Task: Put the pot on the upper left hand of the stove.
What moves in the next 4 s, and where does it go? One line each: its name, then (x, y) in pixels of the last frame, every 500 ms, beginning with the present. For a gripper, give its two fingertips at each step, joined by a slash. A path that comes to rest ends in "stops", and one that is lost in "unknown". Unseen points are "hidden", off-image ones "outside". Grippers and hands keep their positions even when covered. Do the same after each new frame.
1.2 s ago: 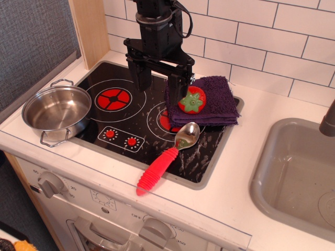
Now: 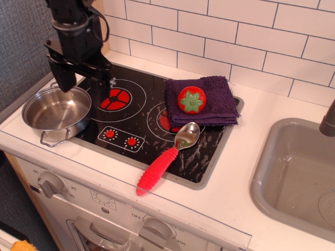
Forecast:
silver metal pot: (58, 113) (58, 113) (55, 113) (51, 113) (64, 106) (101, 75) (121, 60) (112, 70) (107, 76)
black robot gripper: (66, 91)/(98, 105) (62, 112)/(91, 124) (67, 121)/(87, 129) (70, 121)/(80, 127) (80, 107)/(89, 114) (116, 79)/(123, 85) (134, 64)/(142, 69) (125, 71)/(137, 76) (118, 74)/(139, 82)

